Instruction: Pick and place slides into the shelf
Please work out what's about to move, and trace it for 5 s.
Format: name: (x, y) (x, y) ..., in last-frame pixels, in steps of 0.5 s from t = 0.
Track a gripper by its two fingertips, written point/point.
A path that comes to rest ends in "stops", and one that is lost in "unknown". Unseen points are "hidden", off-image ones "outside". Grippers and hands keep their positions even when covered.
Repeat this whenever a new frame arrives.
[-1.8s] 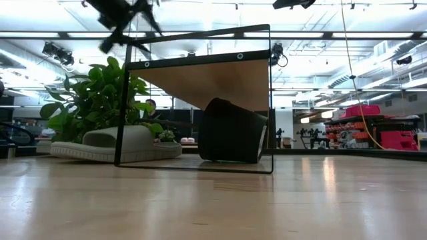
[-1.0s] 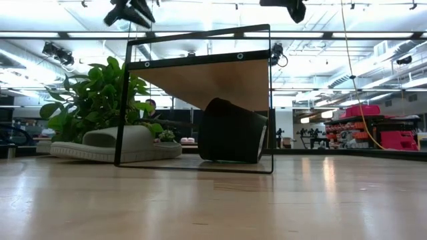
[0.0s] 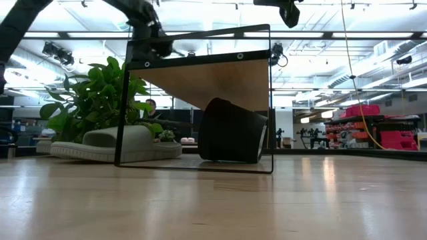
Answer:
robot's left gripper: (134, 91)/(134, 91) (125, 100)/(125, 100) (122, 112)/(123, 112) (99, 130)/(102, 128) (109, 133)/(112, 129) (120, 133)/(121, 131) (115, 138)/(119, 134) (113, 140)/(117, 135) (113, 140)/(115, 137) (109, 138)/(109, 138) (117, 122)/(117, 122)

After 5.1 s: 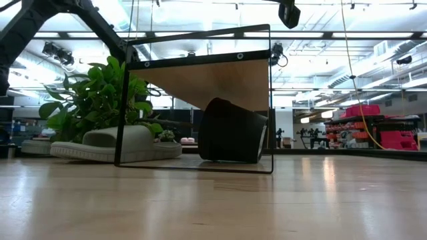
robot's left gripper: (119, 123)/(120, 122) (104, 134)/(110, 129) (105, 138)/(107, 132) (119, 140)/(121, 136) (108, 143)/(110, 139) (108, 144)/(109, 141) (107, 144)/(109, 142) (110, 143)/(113, 139) (109, 139)/(109, 139) (127, 127)/(127, 127) (116, 131)/(120, 131)

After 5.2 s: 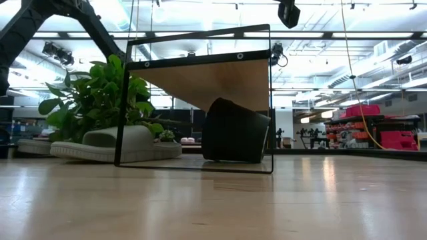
gray slide sandal: (67, 144) (65, 141) (68, 140) (88, 125) (109, 111) (134, 89) (163, 62) (178, 49) stops
robot's left gripper: (108, 142)/(115, 141) (108, 153)/(118, 151) (116, 149)/(116, 149) (127, 125)/(128, 125) (135, 97)/(135, 97) (153, 62)/(153, 62) (190, 31)/(190, 30) (202, 17)/(202, 17) (205, 14)/(205, 14) stops
robot's right gripper: outside outside outside outside outside (258, 1)/(258, 1) outside outside/(243, 2) outside/(219, 12) (219, 10)/(222, 21) (219, 8)/(222, 20)

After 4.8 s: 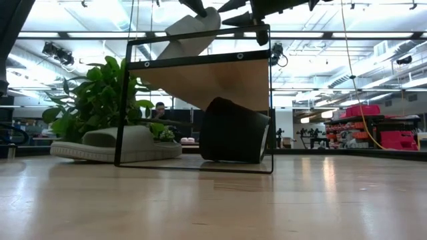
gray slide sandal: (180, 48) (180, 48) (179, 49) (178, 49) (176, 50) (177, 49) (178, 46) (198, 34) (227, 15) (230, 1) (225, 9)
robot's left gripper: (205, 15)/(205, 14) (204, 15)/(204, 15) (203, 16)/(203, 16) (203, 16)/(203, 16) (201, 17)/(201, 17) (202, 17)/(202, 17) (200, 18)/(200, 17) outside/(186, 1) outside outside outside
robot's right gripper: (219, 10)/(223, 21) (218, 5)/(221, 17) (217, 1)/(219, 13) (218, 7)/(221, 17) (208, 9)/(213, 23) (208, 16)/(213, 28) (211, 17)/(212, 18) (224, 6)/(225, 7) outside outside outside

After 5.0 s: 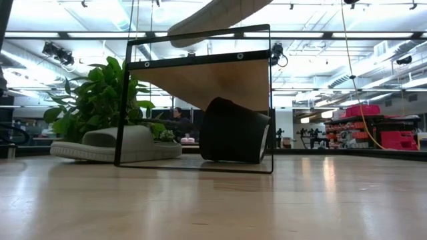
gray slide sandal: (225, 9) (214, 15) (207, 19) (203, 29) (199, 39) (200, 44) (203, 44) stops
robot's right gripper: outside outside outside (258, 3)/(259, 6) (258, 23)/(260, 26) (267, 43)/(269, 46) (270, 48)/(273, 52) (270, 47)/(283, 59) (281, 32)/(296, 46) (303, 12)/(316, 25) (315, 8)/(327, 20)

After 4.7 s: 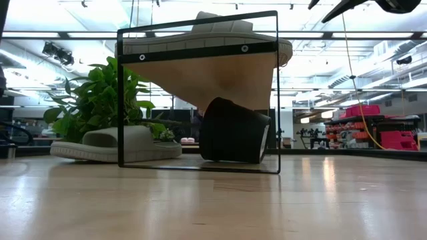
gray slide sandal: (116, 146) (116, 146) (116, 146) (116, 146) (116, 146) (116, 146) (116, 146) (116, 146) (116, 146) (106, 145) (91, 145)
robot's left gripper: outside outside (116, 38)/(117, 36) (74, 70)/(67, 69) (62, 110)/(42, 112) (65, 125)/(33, 133) (78, 129)/(51, 135) (81, 141)/(52, 152) (81, 151)/(57, 163) (73, 156)/(64, 160) (49, 159)/(46, 160)
robot's right gripper: (310, 10)/(323, 23) (317, 9)/(329, 21) (320, 12)/(333, 23) (318, 10)/(331, 22) (316, 7)/(329, 20) stops

